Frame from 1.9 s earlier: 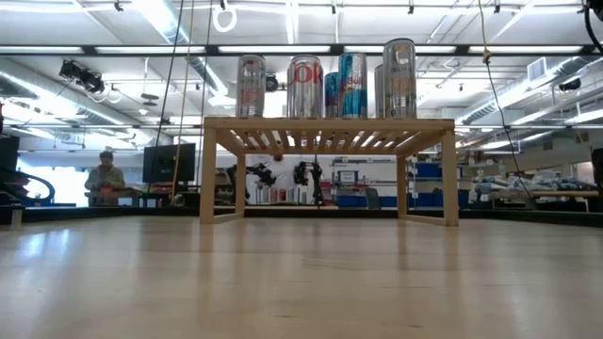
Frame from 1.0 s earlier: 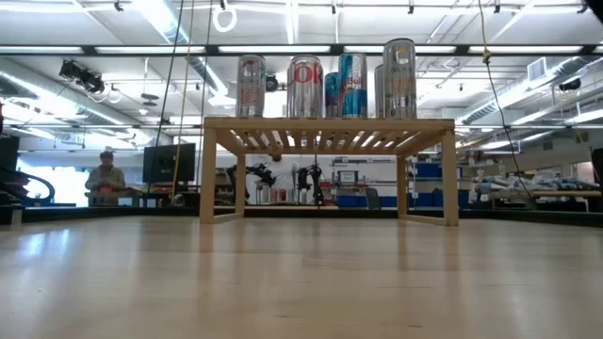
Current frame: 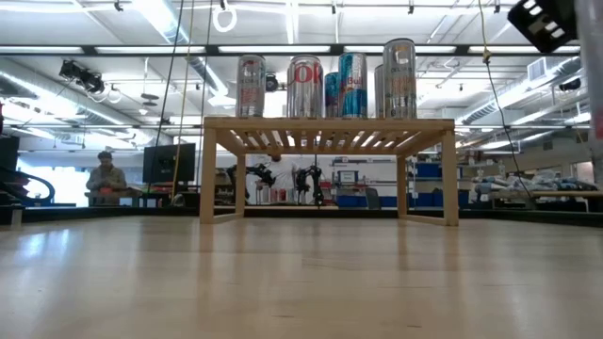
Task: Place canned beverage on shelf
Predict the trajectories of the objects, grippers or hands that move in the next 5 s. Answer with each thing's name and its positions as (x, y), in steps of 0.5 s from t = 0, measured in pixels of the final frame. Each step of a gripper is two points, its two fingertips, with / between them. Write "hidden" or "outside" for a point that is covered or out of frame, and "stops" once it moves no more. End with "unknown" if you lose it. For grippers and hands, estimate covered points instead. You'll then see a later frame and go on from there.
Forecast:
silver and red Celsius can: (596, 66) (510, 44) (451, 29) (425, 21) (417, 18) (417, 17) (416, 17) (389, 14) (325, 7) (263, 6) hidden

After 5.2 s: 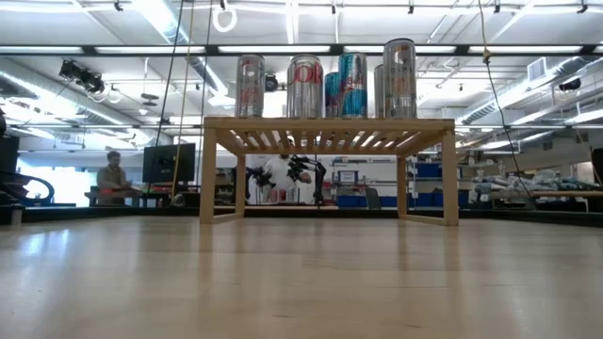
silver and red Celsius can: hidden (188, 4) (219, 26) (228, 49) (242, 70) (244, 76) stops
left gripper: outside outside (231, 9)/(222, 26) (239, 40)/(232, 56) (253, 63)/(245, 76) (255, 71)/(247, 82) (254, 66)/(246, 79) (250, 56)/(243, 70) (246, 45)/(240, 62) (245, 47)/(239, 63) (239, 47)/(234, 65)

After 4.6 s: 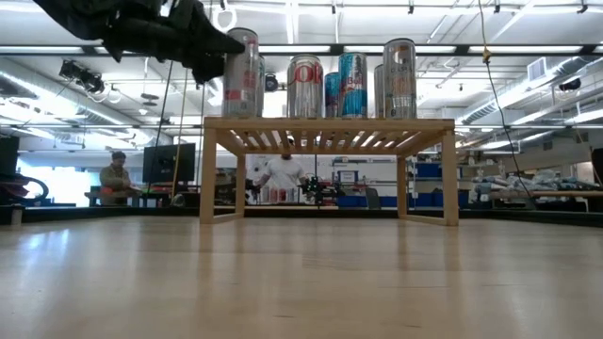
left gripper: (245, 48)/(239, 63) (238, 47)/(233, 66) (232, 49)/(229, 70) (224, 21)/(222, 49) (224, 0)/(220, 31) (235, 8)/(227, 33) (248, 25)/(233, 43) (254, 38)/(234, 52) (254, 39)/(234, 53) (254, 39)/(235, 50) (253, 37)/(238, 49)

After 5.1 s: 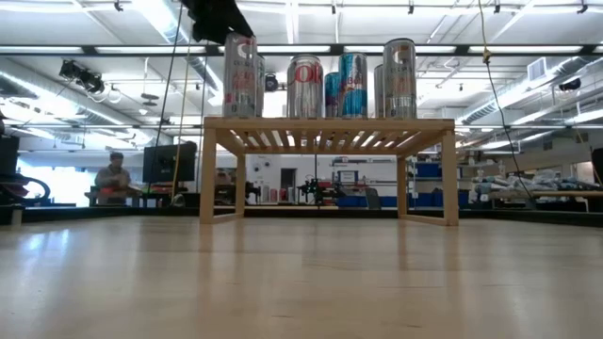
left gripper: (253, 37)/(238, 49) (247, 32)/(237, 46) (249, 33)/(239, 46) (250, 33)/(240, 45) (250, 35)/(240, 46) (251, 32)/(240, 45) (251, 18)/(246, 35) outside outside outside (151, 39)/(157, 60)

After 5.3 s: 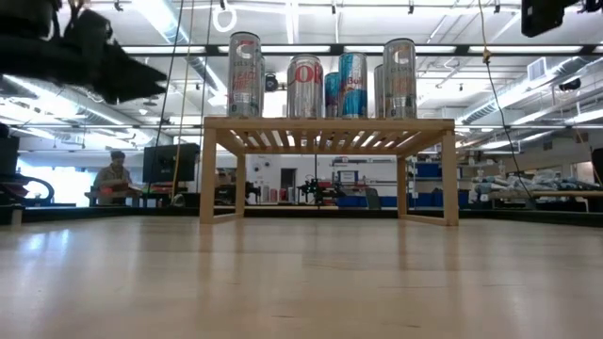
left gripper: (168, 76)/(166, 90) (172, 105)/(167, 112) (173, 115)/(170, 121) (173, 115)/(170, 121) (172, 108)/(168, 117) (171, 102)/(167, 112) (169, 94)/(168, 106) (159, 79)/(169, 94) (150, 69)/(168, 87) stops
right gripper: outside outside (545, 12)/(601, 0) (546, 29)/(601, 7) (549, 17)/(601, 4) (552, 5)/(601, 1) (534, 3)/(594, 0) (486, 23)/(545, 1) (467, 45)/(504, 7) (464, 50)/(496, 12) (464, 50)/(497, 11)

